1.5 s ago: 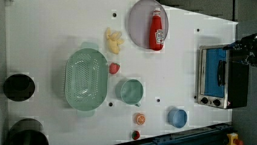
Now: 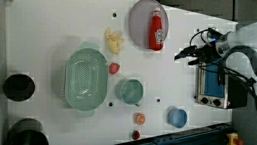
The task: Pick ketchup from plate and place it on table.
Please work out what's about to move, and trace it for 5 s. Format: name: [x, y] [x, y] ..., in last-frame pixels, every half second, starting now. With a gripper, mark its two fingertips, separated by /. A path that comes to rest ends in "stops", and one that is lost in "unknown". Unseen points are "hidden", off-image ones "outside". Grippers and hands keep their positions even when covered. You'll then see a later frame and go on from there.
red ketchup bottle: [157, 31] [157, 31] [157, 31] [156, 28] [155, 25] [156, 25] [166, 25] [195, 23] [210, 33] [198, 52] [178, 62]
black robot gripper: [175, 58]/[188, 64] [164, 49]/[177, 52] [156, 42]/[168, 45] [152, 39]/[162, 41] [149, 37]/[158, 39] [150, 37]/[160, 39] [160, 37]/[169, 39] [186, 36]/[196, 38] [199, 45]/[209, 48] [188, 64]/[198, 67] [170, 72]/[179, 74]

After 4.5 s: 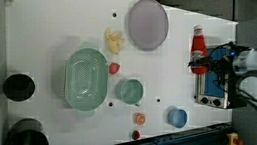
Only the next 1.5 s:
red ketchup bottle: [199, 52] [178, 62] [170, 66] [167, 66]
black robot gripper: [188, 64]/[198, 66] [170, 72]/[179, 74] [167, 71]/[178, 79] [171, 68]/[184, 75]

